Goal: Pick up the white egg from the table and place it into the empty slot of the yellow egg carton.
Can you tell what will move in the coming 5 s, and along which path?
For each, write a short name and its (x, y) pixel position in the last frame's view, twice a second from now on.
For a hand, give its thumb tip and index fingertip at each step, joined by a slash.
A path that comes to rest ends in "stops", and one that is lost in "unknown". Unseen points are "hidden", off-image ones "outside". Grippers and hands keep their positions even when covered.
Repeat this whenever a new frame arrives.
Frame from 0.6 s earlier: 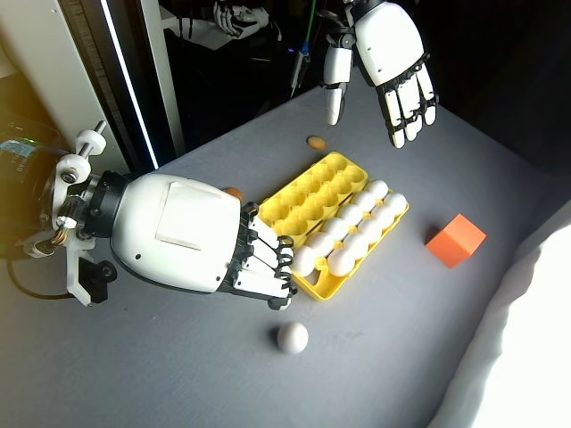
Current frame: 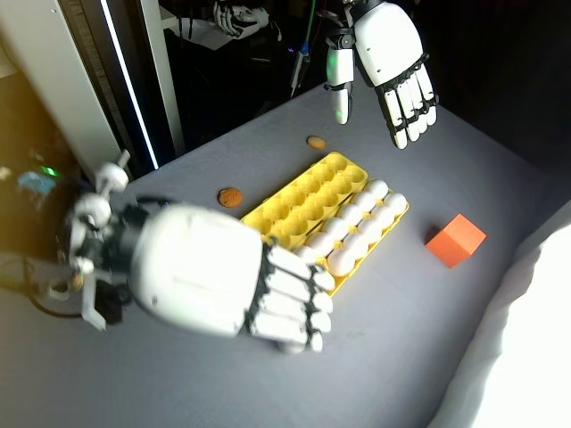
left robot hand: (266, 272)/(330, 284) (275, 291)/(331, 308) (284, 310)/(333, 332) (290, 326)/(332, 350) (287, 326)/(323, 345) (285, 327)/(315, 341) (284, 328)/(310, 341) (293, 315)/(319, 326) (309, 292)/(335, 300) (325, 270)/(352, 275) (323, 268)/(350, 271)
right robot hand: (342, 122)/(401, 147) (342, 122)/(399, 147) (342, 122)/(396, 147) (343, 122)/(393, 146) (343, 122)/(391, 146) stops

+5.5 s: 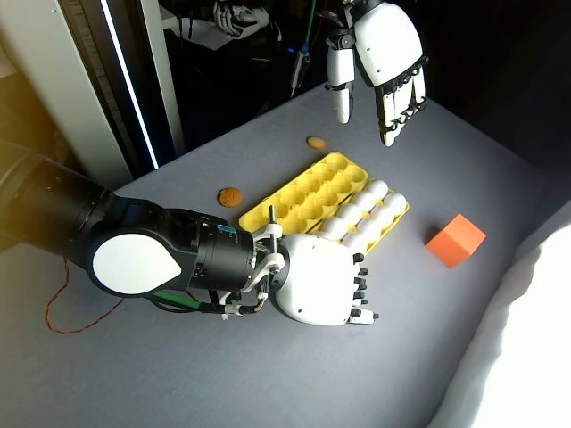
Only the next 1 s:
left robot hand: (316, 272)/(344, 272) (315, 269)/(352, 272) (321, 261)/(373, 270)

